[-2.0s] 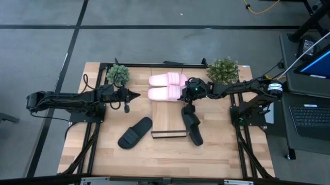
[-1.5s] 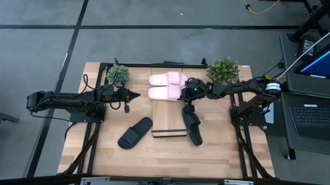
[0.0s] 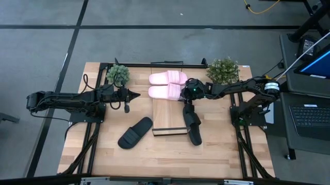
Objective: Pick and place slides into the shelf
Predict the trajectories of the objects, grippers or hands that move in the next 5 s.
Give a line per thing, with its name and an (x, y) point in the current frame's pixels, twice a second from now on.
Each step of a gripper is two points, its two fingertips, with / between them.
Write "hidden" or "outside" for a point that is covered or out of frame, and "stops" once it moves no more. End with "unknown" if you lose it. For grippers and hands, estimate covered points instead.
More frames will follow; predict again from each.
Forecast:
robot's right gripper: (178, 101)/(179, 96) (183, 100)/(184, 95) (186, 97)/(187, 92) (189, 93)/(189, 90) (188, 98)/(188, 97) (187, 99)/(187, 99) (188, 93)/(188, 93) (188, 92)/(188, 92) (187, 91)/(187, 91) (191, 90)/(191, 90) (191, 97)/(191, 97)

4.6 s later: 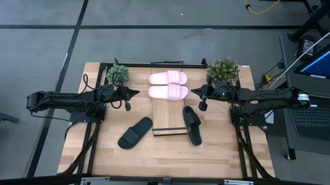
robot's left gripper: (140, 92)/(140, 92) (140, 91)/(140, 91) (142, 101)/(142, 101) stops
robot's right gripper: (191, 91)/(191, 91) (190, 97)/(190, 97) (192, 100)/(192, 100) (197, 103)/(197, 103) (202, 110)/(202, 110) (203, 114)/(203, 114) (203, 117)/(203, 117) (201, 119)/(202, 117) (198, 124)/(199, 120) stops

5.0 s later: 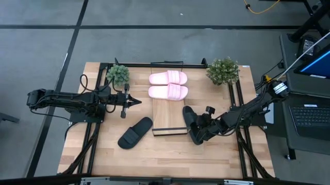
black slide: (193, 125) (194, 123) (195, 121) (195, 116) (189, 108) (183, 103) (178, 105) (174, 108) (173, 109) (171, 110) (170, 108)
robot's right gripper: (197, 123)/(198, 119) (198, 119)/(199, 116) (199, 115)/(199, 115) (199, 109)/(199, 108) (195, 97)/(195, 97) (181, 94)/(181, 94) (176, 96)/(176, 96) (172, 103)/(172, 102) (171, 105)/(171, 105) (169, 107)/(169, 106) (168, 103)/(167, 103)

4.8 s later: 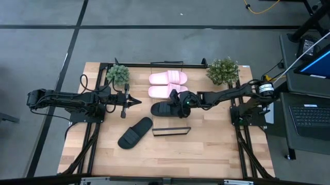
black slide: (171, 109) (170, 107) (170, 106) (170, 105) (170, 104) (169, 104) stops
robot's right gripper: (168, 105)/(168, 104) (167, 103)/(167, 103) (167, 102)/(167, 101) (168, 101)/(167, 100) (168, 100)/(167, 100) (167, 100)/(167, 100) (167, 100)/(166, 100) (165, 100)/(165, 100) (166, 100)/(165, 99) (166, 97)/(166, 97) (166, 97)/(166, 97)

